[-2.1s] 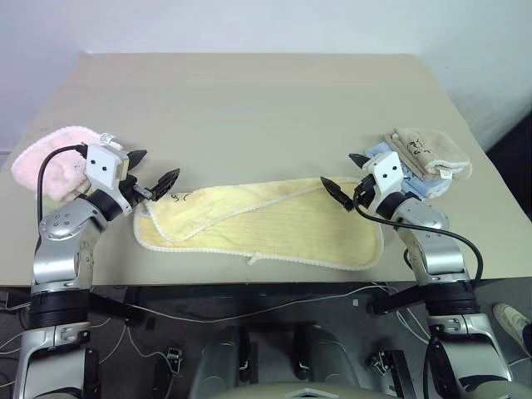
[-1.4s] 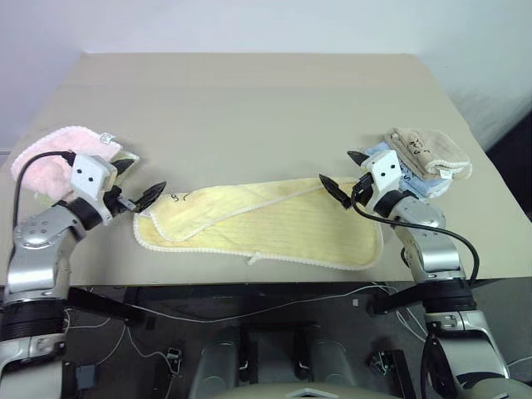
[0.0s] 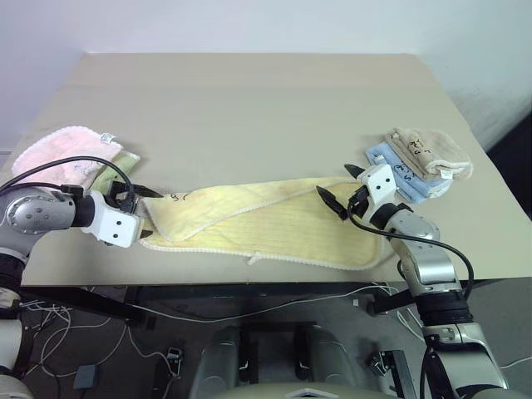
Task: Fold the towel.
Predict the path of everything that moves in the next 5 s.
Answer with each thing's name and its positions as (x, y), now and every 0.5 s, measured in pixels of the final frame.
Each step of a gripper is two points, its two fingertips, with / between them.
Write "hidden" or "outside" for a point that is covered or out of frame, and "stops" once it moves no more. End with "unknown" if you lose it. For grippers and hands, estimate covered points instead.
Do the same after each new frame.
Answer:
yellow towel: (264, 222) (264, 222) (264, 222) (264, 222) (265, 222) (265, 221) (265, 221) (265, 212) (257, 164) (237, 131) (238, 160)
left gripper: (164, 196)/(153, 232) (183, 192)/(165, 232) (194, 199)/(171, 241) (192, 215)/(177, 235) (183, 213)/(178, 221) (173, 202)/(176, 210) (174, 203)/(177, 211) (171, 190)/(175, 197) (154, 124)/(158, 126) (123, 119)/(126, 121) (127, 151)/(130, 153)
right gripper: (316, 186)/(344, 165) (315, 185)/(343, 165) (314, 185)/(343, 165) (314, 185)/(343, 165) (327, 189)/(352, 165) (345, 193)/(365, 164) (348, 185)/(361, 166) (355, 170)/(357, 164) (369, 114)/(371, 107) (377, 132)/(381, 126) (362, 146)/(364, 140)

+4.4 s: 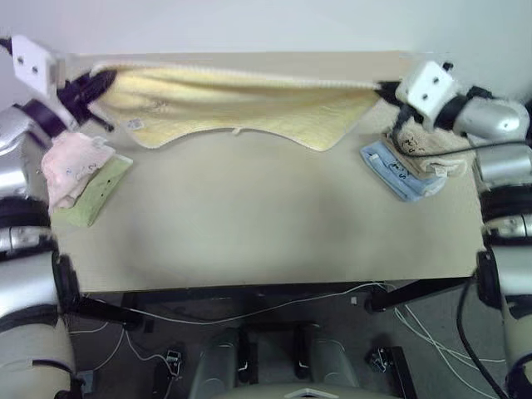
yellow towel: (235, 103) (238, 154) (239, 183) (239, 204) (238, 205) (239, 204) (239, 204) (239, 204) (239, 204) (241, 204) (257, 199)
left gripper: (114, 70)/(116, 73) (126, 145)/(129, 147) (129, 177)/(133, 178) (135, 199)/(138, 199) (139, 207)/(148, 211) (118, 193)/(148, 209) (120, 164)/(153, 185) (160, 176)/(186, 202) (199, 188)/(219, 219) (208, 194)/(226, 226) (208, 194)/(226, 227)
right gripper: (374, 91)/(377, 83) (365, 143)/(368, 137) (350, 157)/(351, 151) (335, 165)/(336, 160) (330, 169)/(334, 158) (340, 168)/(358, 135) (341, 183)/(362, 156) (338, 181)/(348, 164) (335, 180)/(334, 173) (339, 185)/(337, 180) (356, 181)/(354, 176)

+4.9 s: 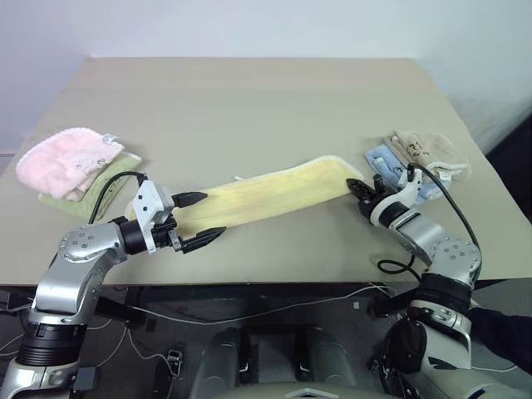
yellow towel: (248, 201) (293, 190) (265, 196) (263, 198) (263, 198) (262, 200) (260, 202) (260, 203) (260, 203) (257, 202) (214, 188)
left gripper: (208, 195)/(226, 227) (209, 193)/(227, 225) (211, 194)/(229, 226) (209, 195)/(229, 227) (210, 195)/(229, 227) (207, 210)/(228, 231) (203, 226)/(228, 236) (201, 223)/(208, 227) (194, 208)/(197, 214) (185, 212)/(189, 217) (138, 180)/(142, 183)
right gripper: (348, 184)/(346, 179) (388, 170)/(387, 165) (313, 194)/(316, 190) (293, 208)/(299, 201) (288, 218)/(306, 190) (290, 203)/(301, 185) (291, 188)/(297, 180) (294, 167)/(299, 161) (296, 161)/(301, 155) stops

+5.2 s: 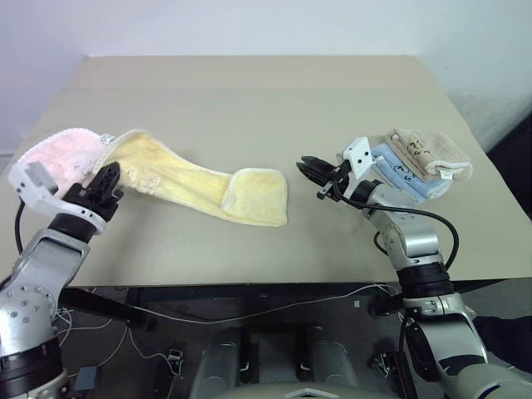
yellow towel: (193, 182) (220, 186) (242, 192) (259, 197) (259, 197) (257, 200) (257, 200) (256, 200) (253, 200) (249, 201) (301, 157)
left gripper: (116, 162)/(119, 166) (180, 163)/(187, 172) (237, 174)/(252, 188) (272, 177)/(290, 192) (230, 163)/(241, 169) (241, 195)/(245, 198) (211, 171)/(215, 174) (186, 186)/(191, 189) (192, 194)/(196, 197) (197, 198)/(201, 200) (205, 198)/(210, 201)
right gripper: (296, 163)/(301, 157) (304, 163)/(309, 157) (312, 162)/(318, 157) (312, 161)/(317, 156) (277, 166)/(280, 162) (261, 197)/(265, 194) (279, 184)/(282, 180) (289, 189)/(288, 186) (267, 199)/(264, 195) (259, 201)/(256, 197) (311, 154)/(310, 149)

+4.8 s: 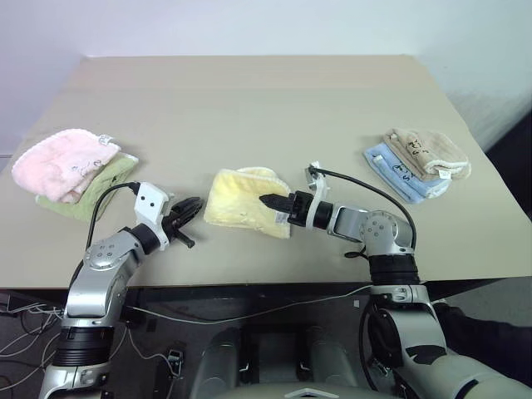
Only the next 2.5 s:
yellow towel: (248, 201) (382, 91) (431, 139) stops
left gripper: (199, 197)/(204, 200) (214, 200)/(219, 203) (229, 199)/(234, 202) (231, 200)/(235, 204) (226, 188)/(230, 191) (220, 180)/(224, 182)
right gripper: (261, 200)/(259, 197) (385, 84)/(386, 78) (437, 150)/(440, 145) (441, 150)/(446, 125) (406, 136)/(437, 125) (349, 149)/(387, 132)

